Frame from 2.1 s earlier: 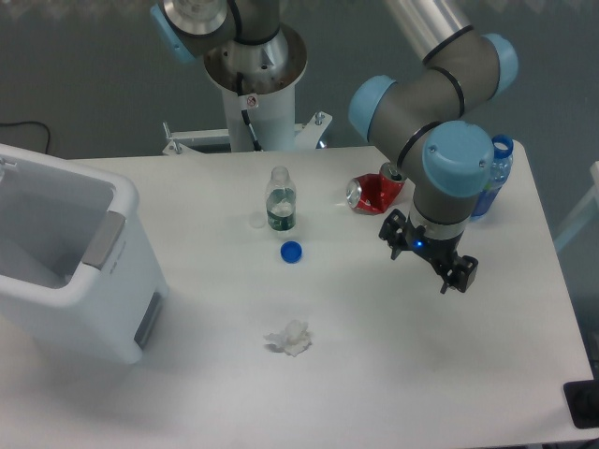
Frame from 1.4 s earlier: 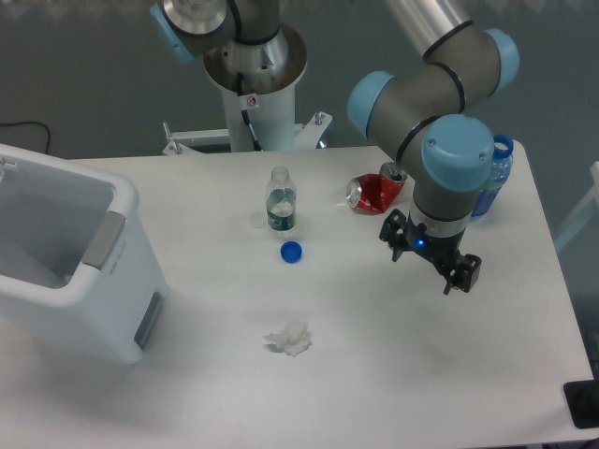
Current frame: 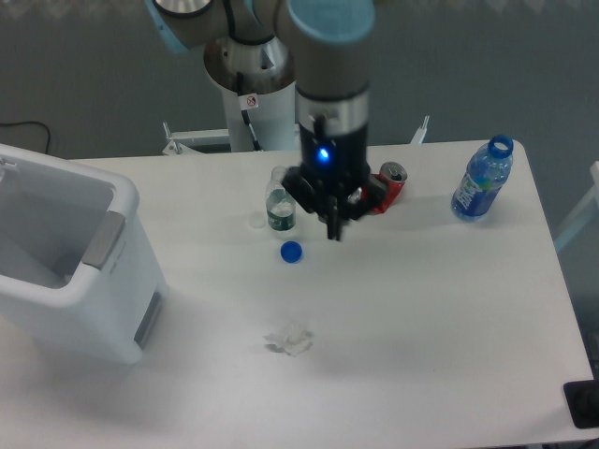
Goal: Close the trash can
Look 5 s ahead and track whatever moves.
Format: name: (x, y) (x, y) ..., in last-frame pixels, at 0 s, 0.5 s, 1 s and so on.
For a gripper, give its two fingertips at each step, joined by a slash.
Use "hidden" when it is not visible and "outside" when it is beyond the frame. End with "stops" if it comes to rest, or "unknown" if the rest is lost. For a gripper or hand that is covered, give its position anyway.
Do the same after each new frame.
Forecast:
gripper: (338, 237)/(325, 235) (217, 197)/(215, 197) (68, 145)/(66, 144) outside outside outside outside outside outside outside outside

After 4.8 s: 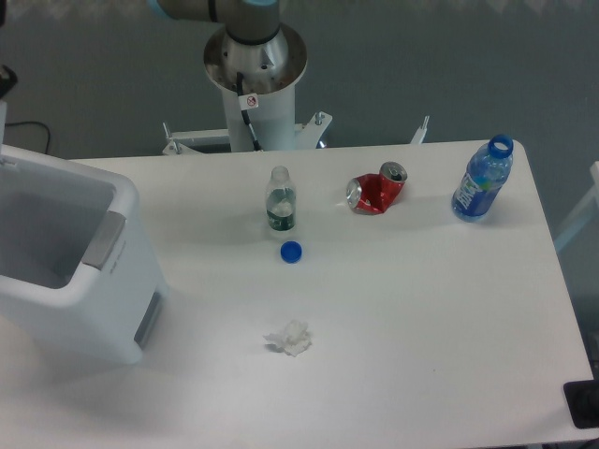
white trash can lid: (1, 126) (5, 161) (16, 194) (26, 208) (34, 214) (40, 217) stops
gripper: outside outside (32, 190)/(30, 189) (55, 216)/(53, 216) (71, 224)/(68, 224) (86, 243)/(83, 242) (92, 244)/(90, 243) (90, 243)/(88, 242) (80, 235)/(78, 235) (78, 234)/(76, 233) (82, 238)/(79, 237)

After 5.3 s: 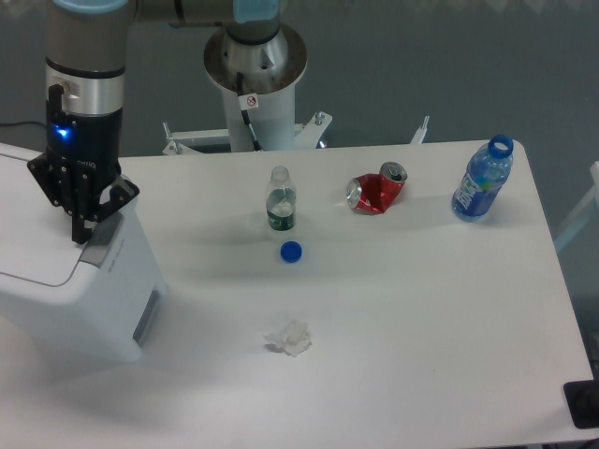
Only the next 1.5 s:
gripper: (83, 240)/(81, 240) (86, 237)/(72, 232) (172, 240)/(101, 222) (335, 265)/(268, 256)

